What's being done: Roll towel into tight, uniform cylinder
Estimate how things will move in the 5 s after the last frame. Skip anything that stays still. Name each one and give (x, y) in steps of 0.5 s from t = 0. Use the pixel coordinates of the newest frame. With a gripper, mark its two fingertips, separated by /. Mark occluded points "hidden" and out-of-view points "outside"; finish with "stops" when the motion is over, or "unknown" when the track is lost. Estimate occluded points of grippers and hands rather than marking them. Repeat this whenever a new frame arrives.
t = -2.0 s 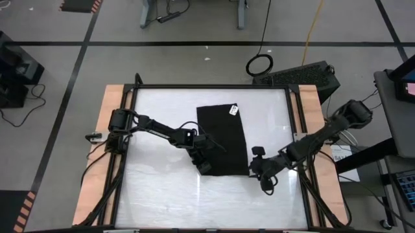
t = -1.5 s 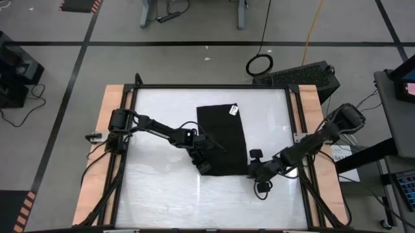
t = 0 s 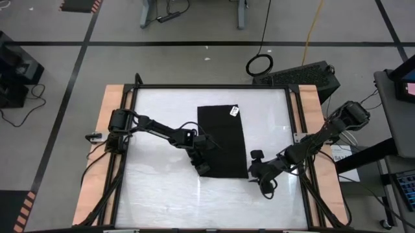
robot's left gripper: (204, 173)/(205, 174) (205, 173)/(205, 174) (204, 174)/(204, 174) (205, 175)/(205, 175) (203, 177)/(202, 182) (211, 175)/(209, 181) (211, 177)/(209, 183) (211, 174)/(209, 180) (210, 178)/(210, 178) (212, 174)/(212, 174) (212, 173)/(212, 173)
robot's right gripper: (249, 181)/(247, 173) (246, 180)/(245, 173) (246, 178)/(246, 178) (247, 185)/(247, 185) (247, 183)/(247, 183) (245, 180)/(245, 180) (244, 176)/(244, 176) (245, 176)/(245, 175) (250, 178)/(248, 173) (255, 186)/(250, 178) (250, 180)/(246, 172)

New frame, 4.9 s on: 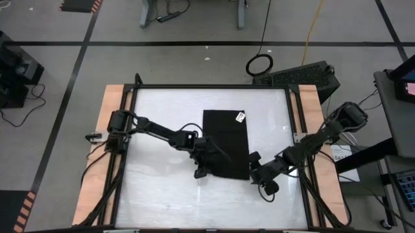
black towel with white tag: (226, 145) (226, 145) (227, 148) (228, 151) (229, 153) (230, 154) (230, 154) (231, 155) (233, 158) stops
robot's left gripper: (212, 172)/(212, 172) (212, 173)/(212, 173) (211, 174)/(211, 174) (210, 179)/(210, 179) (210, 181)/(210, 182) (217, 176)/(215, 181) (213, 177)/(210, 185) (213, 177)/(210, 185) (214, 182)/(211, 189) stops
robot's right gripper: (251, 183)/(247, 175) (248, 180)/(245, 172) (246, 174)/(245, 173) (246, 184)/(246, 184) (247, 186)/(247, 186) (250, 182)/(250, 182) (251, 182)/(251, 181) (251, 182)/(251, 182) (255, 188)/(254, 186) (257, 187)/(255, 183) (263, 184)/(262, 180)

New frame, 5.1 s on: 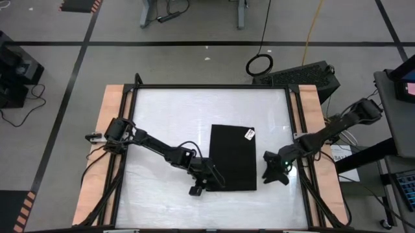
robot's left gripper: (212, 182)/(210, 189) (213, 179)/(211, 186) (214, 177)/(211, 184) (215, 174)/(212, 181) (225, 167)/(222, 174) (229, 157)/(227, 164) (229, 156)/(228, 163) (227, 155)/(226, 162) (225, 155)/(224, 161) (223, 155)/(223, 161) (228, 154)/(226, 160)
robot's right gripper: (264, 183)/(263, 179) (253, 164)/(253, 161) (252, 160)/(253, 156) (248, 154)/(249, 150) (246, 158)/(244, 149) (254, 178)/(251, 169) (254, 185)/(251, 176) (253, 185)/(250, 176) (251, 180)/(251, 178) (255, 186)/(255, 185) (255, 188)/(254, 181)

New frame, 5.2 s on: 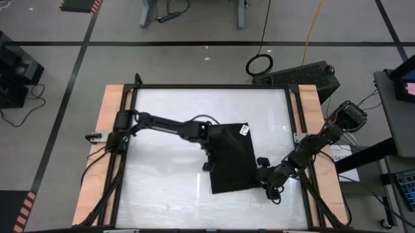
black towel with white tag: (231, 158) (231, 158) (231, 158) (233, 161) (234, 164) (235, 167) (235, 165) stops
robot's left gripper: (226, 159)/(223, 165) (219, 190)/(214, 197) (219, 190)/(216, 197) (217, 186)/(216, 193) (216, 196)/(216, 197) (216, 196)/(216, 196) (216, 194)/(216, 194) (220, 181)/(220, 181) (214, 180)/(214, 180) (213, 182)/(213, 182) (213, 183)/(213, 184)
robot's right gripper: (255, 187)/(254, 182) (255, 186)/(254, 182) (255, 185)/(254, 181) (255, 187)/(254, 183) (259, 194)/(258, 194) (261, 195)/(261, 194) (265, 200)/(261, 192) (263, 198)/(259, 189) (257, 195)/(255, 186) (249, 192)/(249, 185) (253, 196)/(253, 196)

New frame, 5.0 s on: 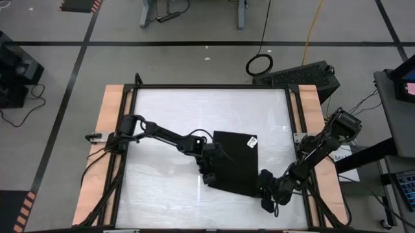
robot's left gripper: (213, 183)/(213, 184) (211, 186)/(212, 190) (213, 176)/(212, 182) (216, 188)/(213, 194) (216, 184)/(214, 190) (215, 185)/(214, 191) (215, 187)/(214, 188) (215, 186)/(215, 186) (215, 183)/(215, 183) (214, 183)/(214, 183) (215, 179)/(215, 179)
robot's right gripper: (253, 196)/(253, 196) (253, 189)/(253, 189) (254, 188)/(254, 188) (253, 188)/(253, 188) (253, 188)/(253, 187) (254, 191)/(254, 190) (266, 200)/(264, 196) (264, 203)/(261, 197) (261, 197)/(256, 187) (253, 192)/(250, 182) (254, 193)/(254, 187)

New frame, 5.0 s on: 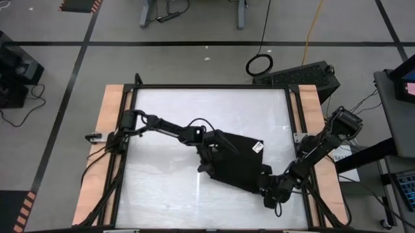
black towel with white tag: (237, 162) (241, 172) (241, 172) (241, 173) (241, 172) (241, 172) (240, 172) (239, 171) (239, 171) (238, 173) (238, 176)
robot's left gripper: (215, 179)/(215, 179) (214, 181)/(214, 181) (222, 182)/(222, 182) (223, 180)/(223, 180) (220, 178)/(220, 179) (220, 178)/(220, 178) (219, 179)/(219, 179) (220, 173)/(219, 178) (218, 185)/(214, 192) (221, 185)/(217, 193) (220, 183)/(218, 189)
robot's right gripper: (254, 193)/(254, 187) (257, 201)/(257, 199) (263, 201)/(262, 199) (263, 204)/(261, 196) (264, 199)/(261, 190) (266, 207)/(260, 197) (264, 201)/(260, 190) (263, 197)/(260, 187) (261, 195)/(259, 186) (259, 190)/(259, 190) (259, 199)/(259, 198)

